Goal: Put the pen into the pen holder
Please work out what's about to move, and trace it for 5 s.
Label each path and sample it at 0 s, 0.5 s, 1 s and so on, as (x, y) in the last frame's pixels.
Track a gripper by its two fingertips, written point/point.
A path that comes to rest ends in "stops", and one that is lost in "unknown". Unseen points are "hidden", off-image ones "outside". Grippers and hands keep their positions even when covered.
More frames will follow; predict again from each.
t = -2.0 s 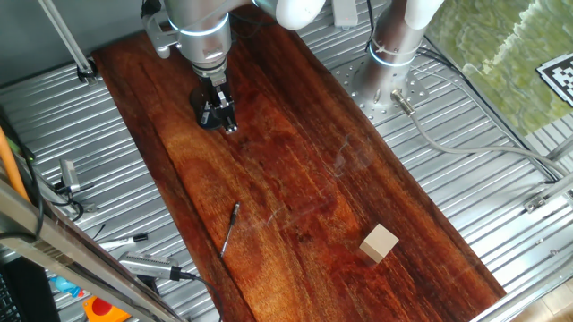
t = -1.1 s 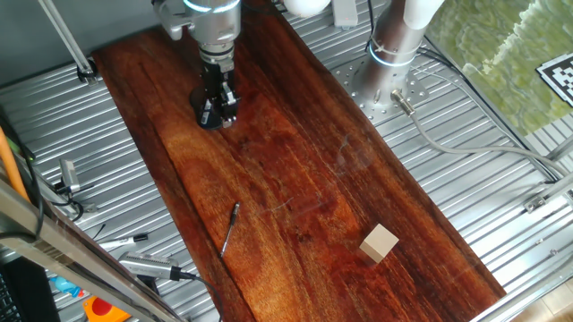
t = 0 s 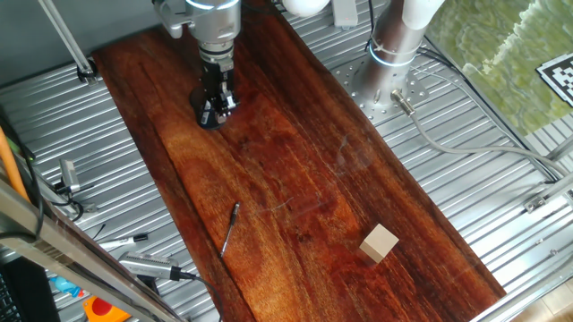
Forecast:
gripper: (221, 120)/(221, 120) (218, 122)/(218, 122) (213, 127)/(213, 127) (204, 135)/(204, 135) (192, 151)/(192, 151) (187, 165)/(187, 165) (191, 177)/(191, 177) (202, 185)/(202, 185) stops

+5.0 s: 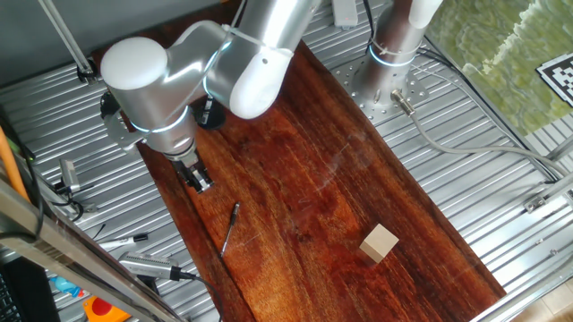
gripper: (201, 188)/(201, 188) (203, 187)/(203, 187) (203, 187)/(203, 187) (202, 187)/(202, 187) (213, 198)/(210, 195) (227, 214)/(217, 205) (233, 220)/(226, 214) (236, 225)/(226, 215) (235, 229)/(225, 219) (233, 228)/(227, 223) (232, 231)/(227, 226)

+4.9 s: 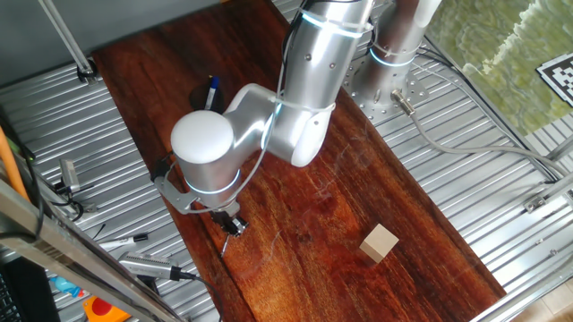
black ballpoint pen: (230, 229) (230, 229) (230, 229) (230, 229) (230, 229) (232, 230) (233, 230) (234, 230) (235, 228) (233, 225) (228, 205)
gripper: (232, 231)/(227, 226) (232, 230)/(227, 225) (231, 230)/(226, 225) (232, 229)/(226, 224) (232, 228)/(227, 223) (234, 230)/(229, 225) (236, 232)/(231, 227) (237, 230)/(232, 225) (240, 226)/(235, 221) (237, 224)/(235, 222) (232, 211)/(230, 209)

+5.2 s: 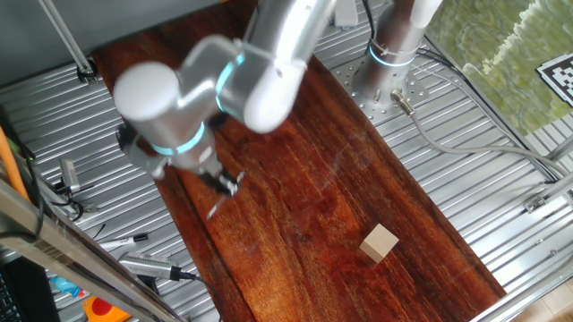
black ballpoint pen: (226, 196) (230, 162) (242, 135) (254, 120) (257, 116) (255, 118) (247, 120) stops
gripper: (229, 196)/(227, 195) (230, 160)/(228, 158) (244, 130)/(241, 129) (256, 117)/(254, 116) (260, 115)/(258, 114) (261, 115)/(258, 114) (246, 119)/(244, 118) stops

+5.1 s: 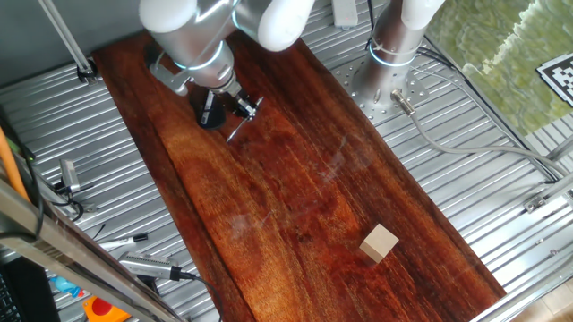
black ballpoint pen: (245, 119) (245, 120) (244, 107) (236, 91) (224, 75) (214, 80) (208, 88) (206, 97) stops
gripper: (248, 117)/(246, 116) (247, 117)/(245, 116) (246, 111)/(244, 109) (244, 82)/(242, 81) (227, 74)/(225, 73) (216, 77)/(214, 76) (208, 83)/(206, 82) (209, 83)/(206, 82) (209, 82)/(194, 76) (195, 87)/(186, 82) (186, 109)/(186, 109)

